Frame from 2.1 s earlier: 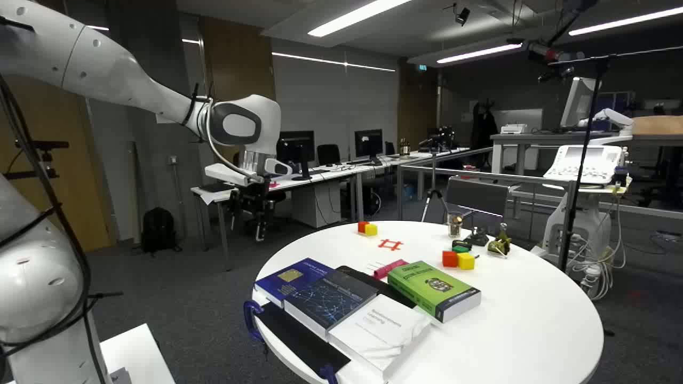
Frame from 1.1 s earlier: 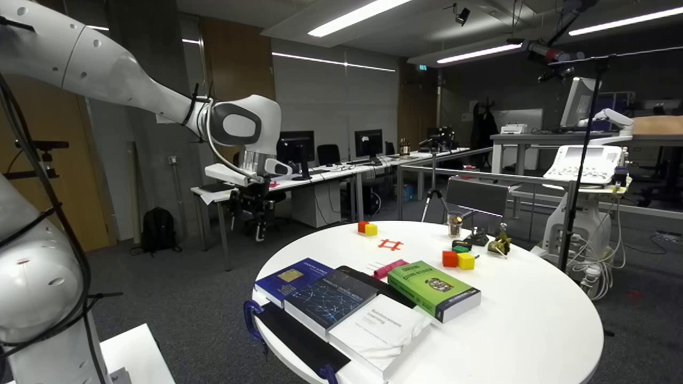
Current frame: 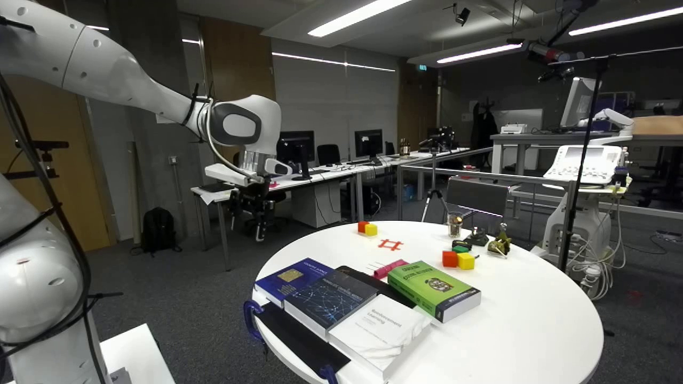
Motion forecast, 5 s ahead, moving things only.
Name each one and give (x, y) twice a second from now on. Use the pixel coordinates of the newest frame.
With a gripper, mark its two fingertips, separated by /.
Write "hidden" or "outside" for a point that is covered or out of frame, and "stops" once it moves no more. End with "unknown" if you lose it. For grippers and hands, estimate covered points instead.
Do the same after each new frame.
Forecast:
gripper: (261, 240)/(238, 231) (271, 238)/(250, 233) (287, 242)/(270, 240) (296, 251)/(280, 252) (304, 261)/(288, 261) (315, 273)/(298, 273) (316, 279)/(300, 280) (314, 280)/(298, 282) (317, 284)/(301, 284) stops

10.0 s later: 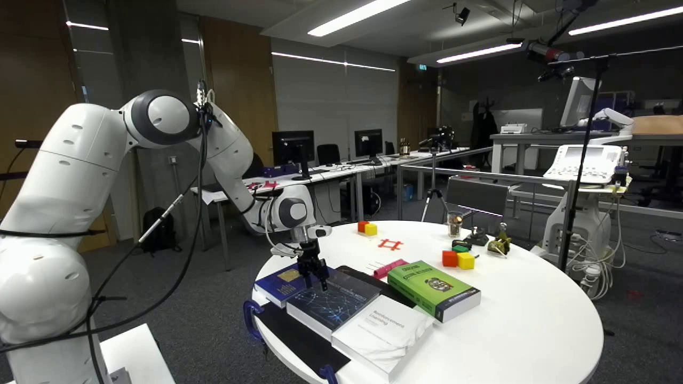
gripper: (325, 291)/(310, 288) (319, 290)/(304, 287) (321, 293)/(304, 290) (322, 292)/(306, 290) (321, 292)/(304, 290) (316, 290)/(299, 289) (321, 284)/(304, 283) (329, 278)/(313, 277) (334, 279)/(319, 277) stops

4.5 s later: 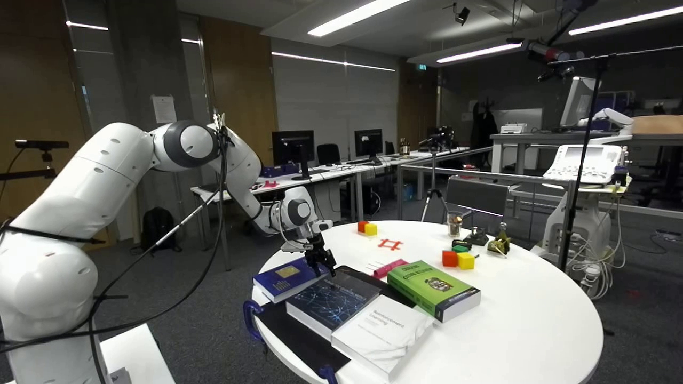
blue book with gold square: (290, 281) (289, 279) (287, 278) (283, 277) (281, 275) stops
gripper: (334, 277)/(320, 276) (334, 276)/(320, 276) (330, 273)/(316, 273) (325, 271)/(311, 271) (322, 266)/(308, 267) (322, 262)/(307, 263) (331, 261)/(316, 264) (331, 269)/(316, 272) (330, 272)/(315, 274) (327, 271)/(313, 274) (325, 266)/(311, 269)

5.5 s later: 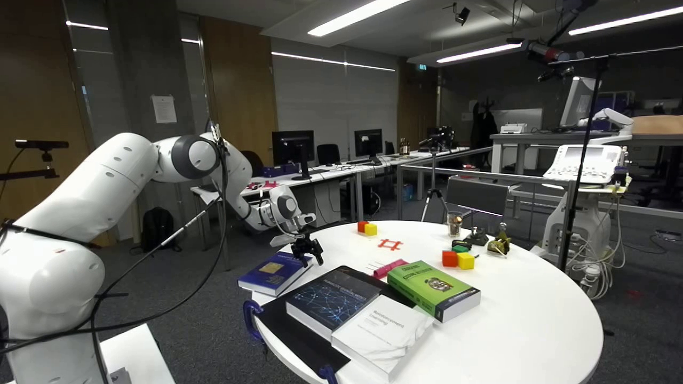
gripper: (322, 264)/(307, 266) (320, 264)/(305, 266) (316, 264)/(301, 266) (312, 266)/(298, 268) (312, 264)/(298, 266) (310, 261)/(296, 263) (308, 259)/(294, 261) (299, 247)/(285, 251) (276, 244)/(261, 248) (263, 242)/(247, 246) (263, 243)/(247, 247)

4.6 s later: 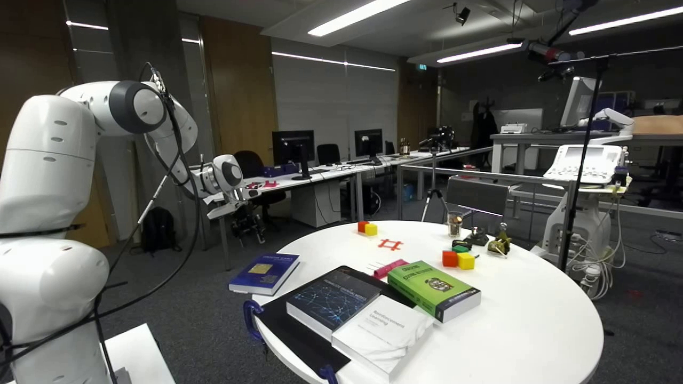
gripper: (263, 242)/(247, 246) (263, 243)/(247, 247) (262, 238)/(247, 243) (253, 240)/(241, 246) (245, 247)/(233, 254) (242, 252)/(229, 260) (241, 253)/(228, 266) (244, 254)/(232, 270) (249, 256)/(238, 272) (248, 260)/(239, 277) (250, 261)/(243, 278)

